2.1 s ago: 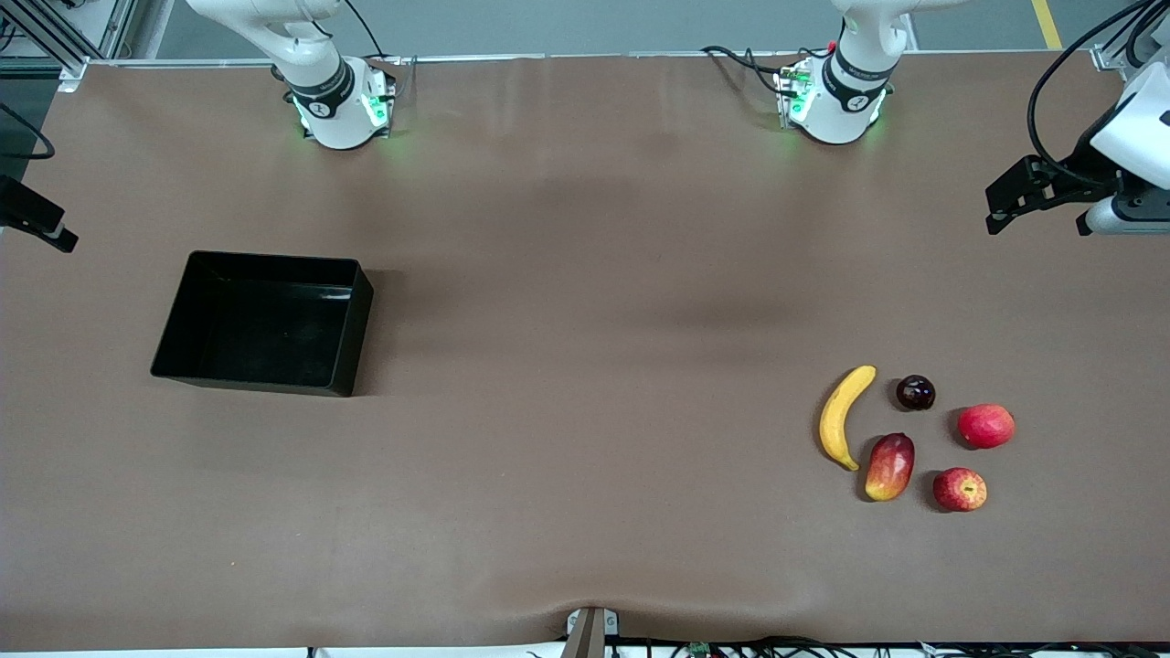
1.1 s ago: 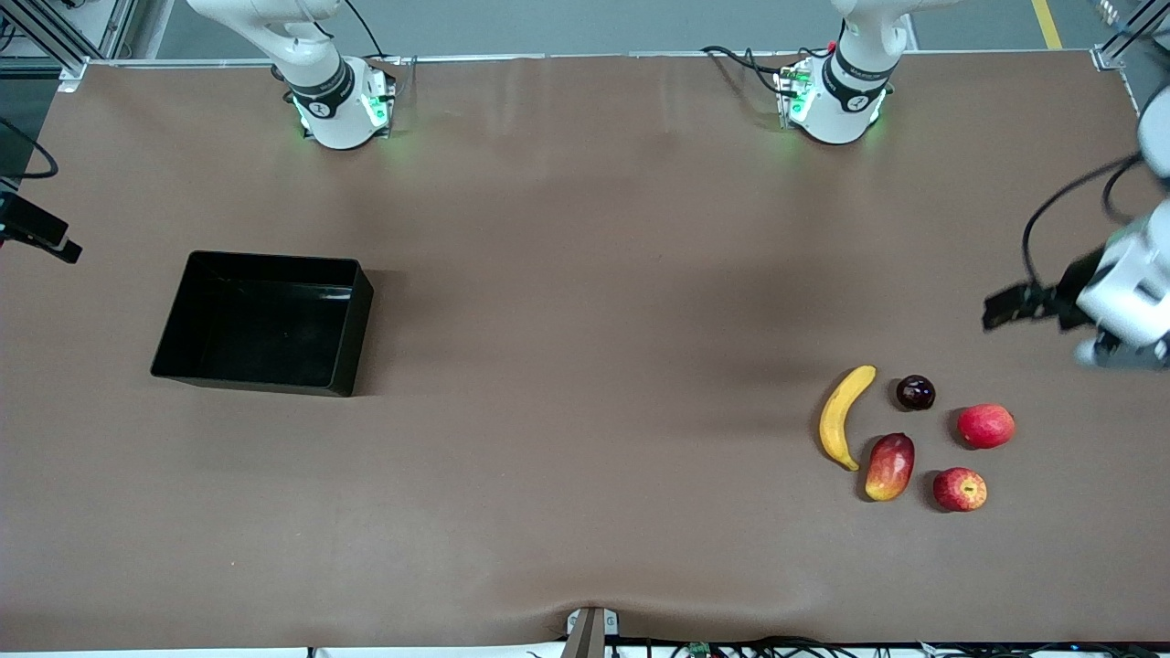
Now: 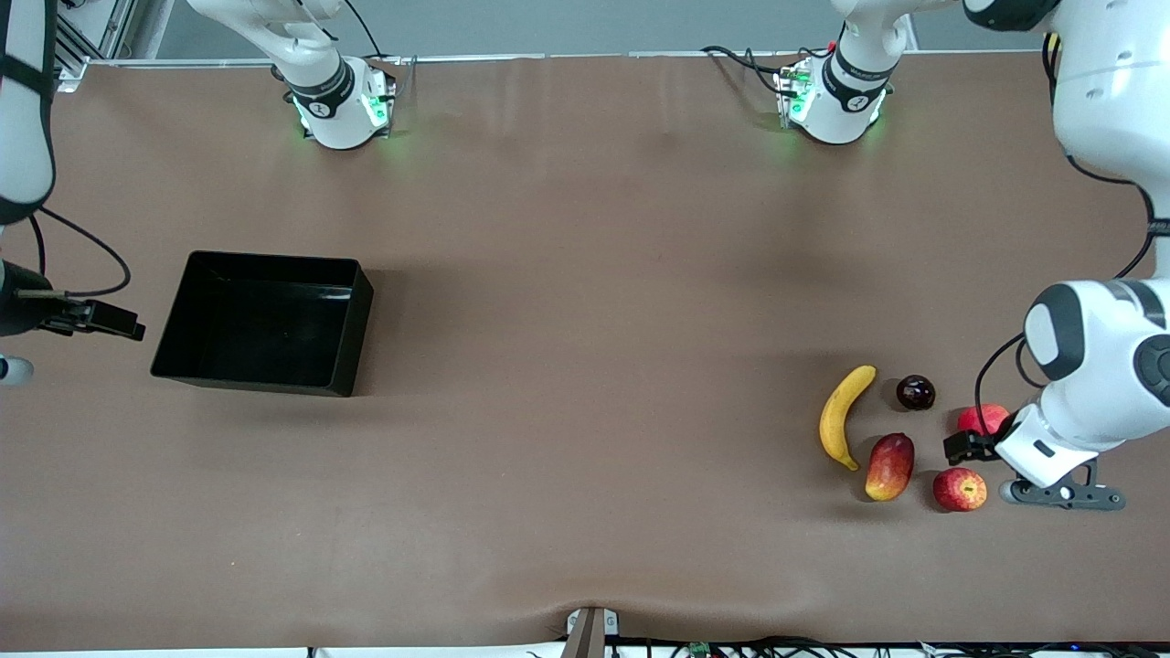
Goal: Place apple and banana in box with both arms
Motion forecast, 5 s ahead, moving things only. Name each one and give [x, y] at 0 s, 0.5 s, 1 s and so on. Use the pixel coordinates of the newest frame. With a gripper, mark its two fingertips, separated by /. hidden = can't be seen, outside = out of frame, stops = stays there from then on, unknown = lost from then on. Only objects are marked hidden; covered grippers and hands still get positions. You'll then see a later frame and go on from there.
black box: [261, 324] [261, 324] [261, 324] [263, 323] [266, 319] [280, 306] [348, 298] [460, 307] [568, 315] [622, 329] [640, 333]
red-yellow apple: [960, 490] [960, 490] [960, 490] [960, 490] [960, 490] [963, 490] [967, 490] [965, 492] [972, 490] [981, 465] [946, 412]
robot's left gripper: [953, 461]/[1014, 466] [938, 477]/[996, 484] [942, 486]/[1000, 493] [938, 495]/[994, 502] [935, 495]/[991, 502] [945, 496]/[1001, 505] [946, 492]/[999, 501] [950, 493]/[990, 501] [954, 495]/[997, 506] [969, 460]/[1018, 472] [927, 419]/[975, 429]
robot's right gripper: [72, 329]/[137, 334] [71, 342]/[128, 345] [105, 339]/[154, 342] [152, 330]/[181, 333] [173, 321]/[176, 321] [177, 313]/[180, 313] [238, 310]/[240, 309] [357, 311]/[360, 310] [465, 309]/[468, 309] [539, 319]/[542, 319] [536, 327]/[557, 330]

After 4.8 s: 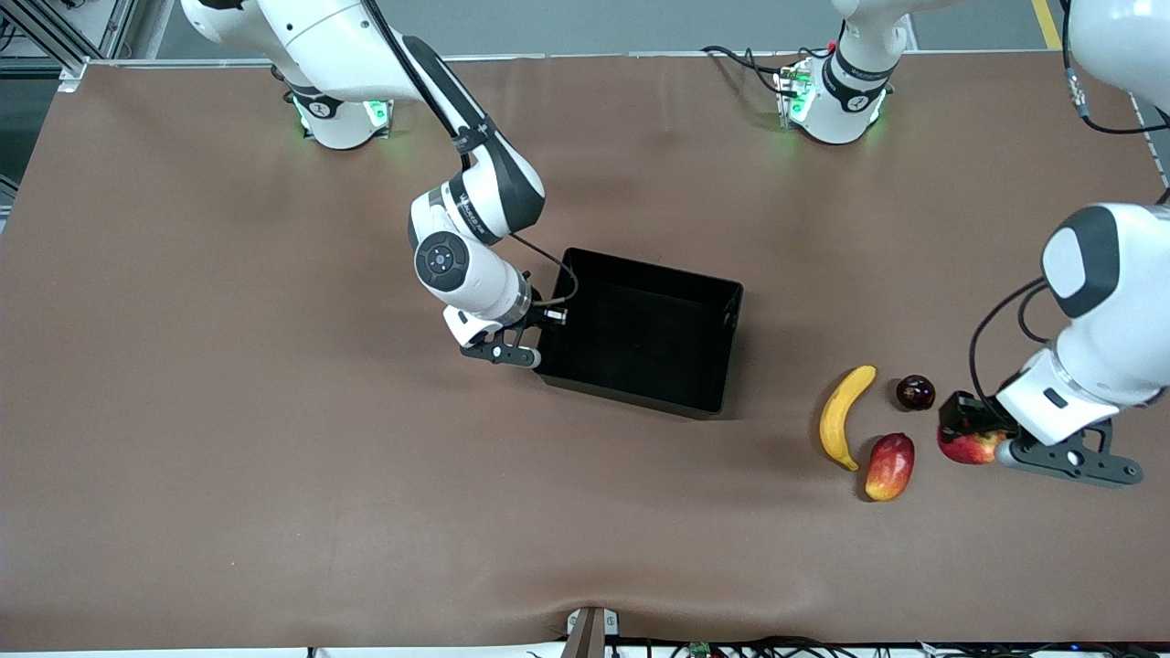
red-yellow apple: [969, 440] [911, 371] [817, 334] [740, 323] [711, 323] [694, 325] [678, 327] [671, 322] [674, 318] [669, 313] hidden
robot's left gripper: [946, 439]/[994, 449] [896, 372]/[943, 379] [792, 327]/[836, 335] [712, 314]/[752, 325] [680, 320]/[717, 332] [675, 327]/[710, 338] [660, 324]/[694, 333] [655, 319]/[688, 328] [660, 316]/[692, 326] [653, 310]/[689, 318] [654, 316]/[703, 323]
robot's right gripper: [545, 325]/[552, 326] [503, 319]/[547, 326] [395, 314]/[451, 323] [250, 323]/[309, 336] [117, 318]/[187, 320] [51, 319]/[122, 317] [48, 279]/[120, 275] [1, 274]/[80, 270] [6, 274]/[86, 269] [22, 262]/[98, 263] [23, 261]/[99, 262]

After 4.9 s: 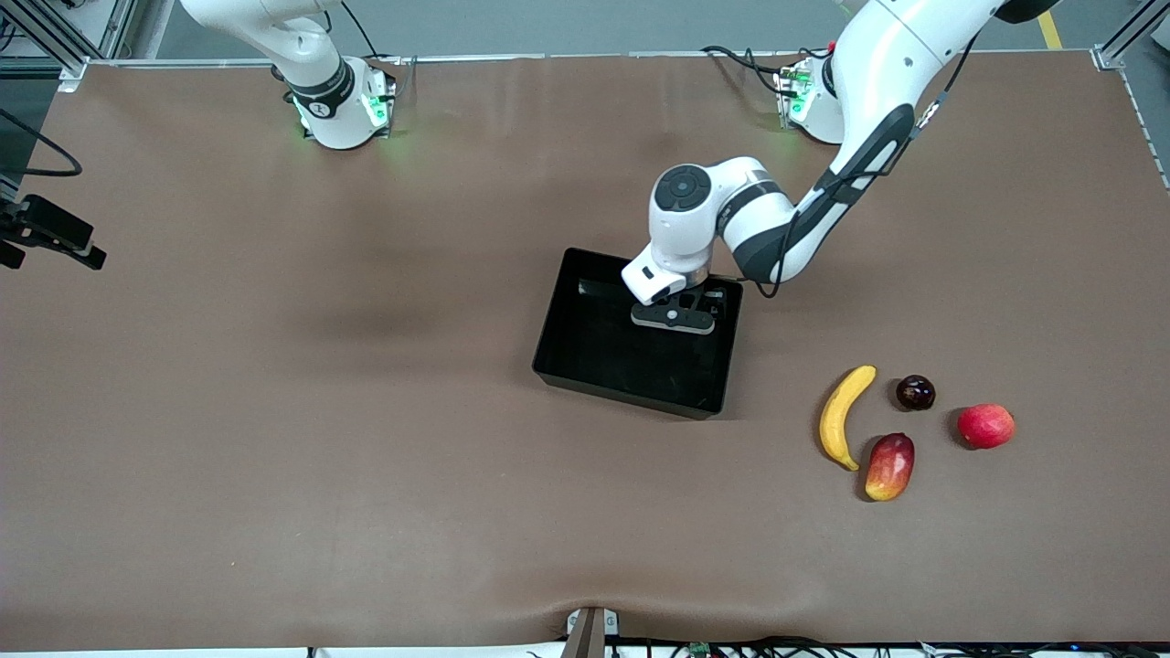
yellow banana: [843, 417] [843, 417] [843, 417] [843, 417] [843, 417] [843, 417] [842, 418] [819, 411] [759, 384] [700, 357] [651, 347]
robot's left gripper: [654, 315]/[703, 322] [655, 336]/[709, 340] [730, 369]/[790, 380] [816, 383]/[872, 406] [820, 387]/[869, 413] [816, 395]/[859, 420] [820, 396]/[849, 414] [821, 405]/[838, 416] [797, 378]/[818, 388] [689, 340]/[710, 348] [630, 325]/[649, 333]
robot's right gripper: [23, 261]/[99, 262] [25, 259]/[101, 260] [25, 259]/[101, 260] [25, 259]/[101, 260] [33, 257]/[109, 257] [39, 254]/[113, 254] [35, 254]/[110, 254] [32, 255]/[107, 255] [15, 255]/[93, 257] [1, 254]/[79, 257] outside/[78, 257]

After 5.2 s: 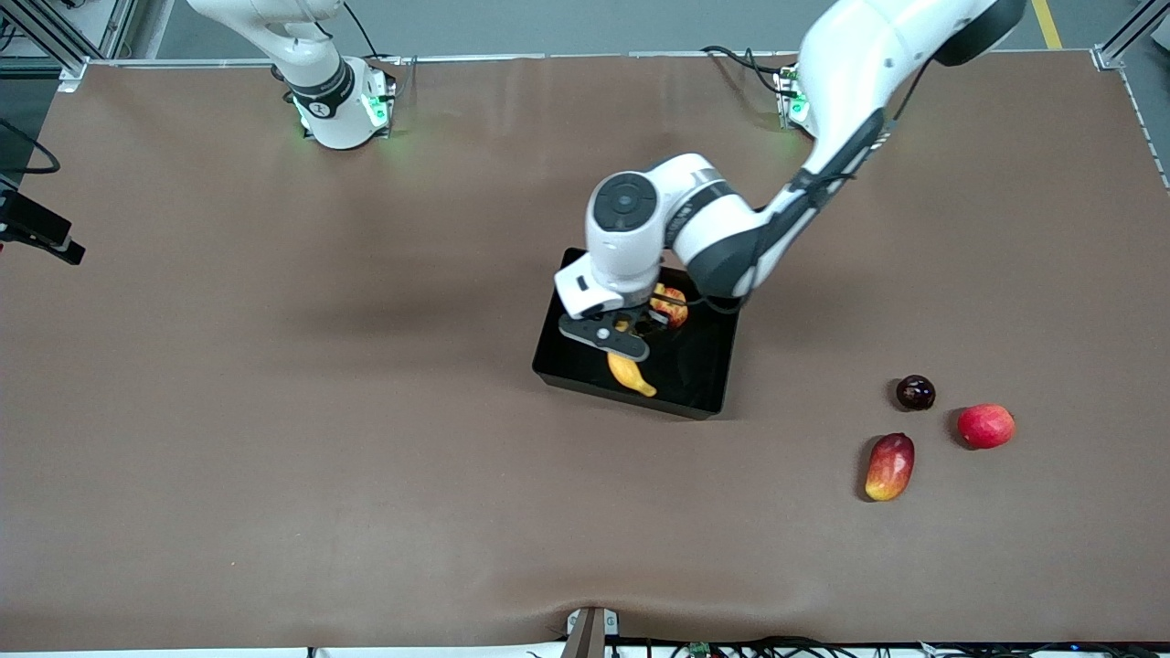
yellow banana: [631, 344] [612, 333] stops
robot's left gripper: [613, 327]/[632, 334] [593, 322]/[611, 328] [584, 322]/[601, 329] [593, 331]/[609, 337] [584, 331]/[615, 342] [609, 341]/[663, 351] [738, 351]/[805, 351] [837, 338]/[911, 331] [890, 318]/[970, 314] [914, 286]/[994, 280] [946, 258]/[1027, 254]

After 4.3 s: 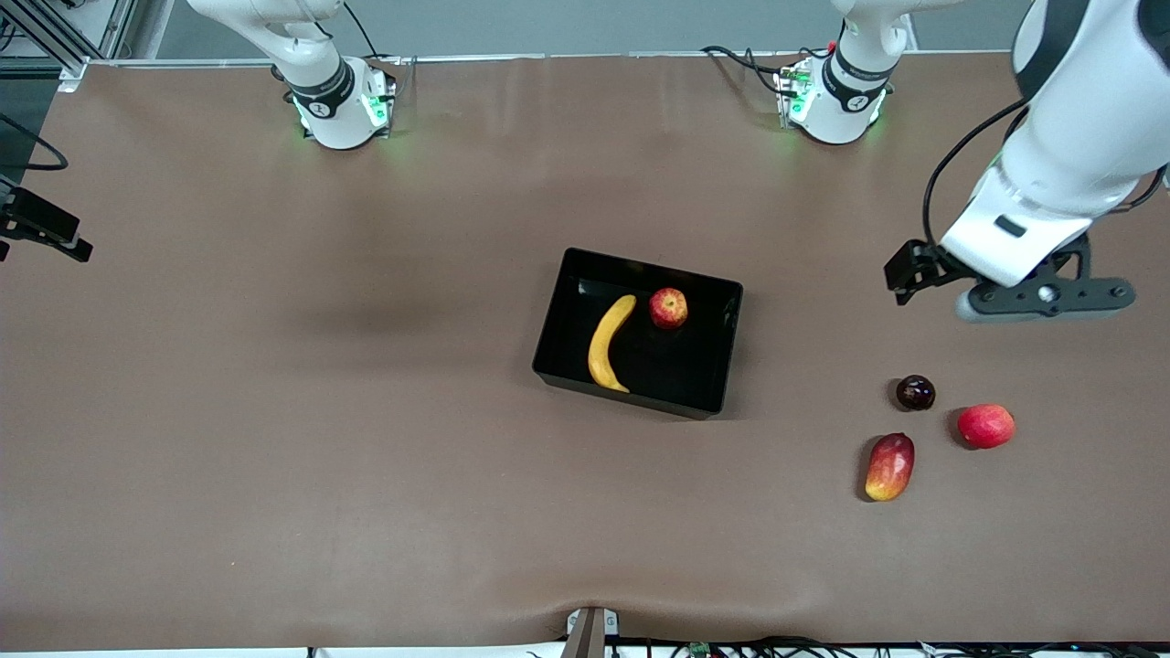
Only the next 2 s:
robot's left gripper: [900, 300]/[981, 296] [934, 268]/[1016, 263] [959, 248]/[1039, 243] [965, 239]/[1042, 238] [968, 239]/[1047, 238]

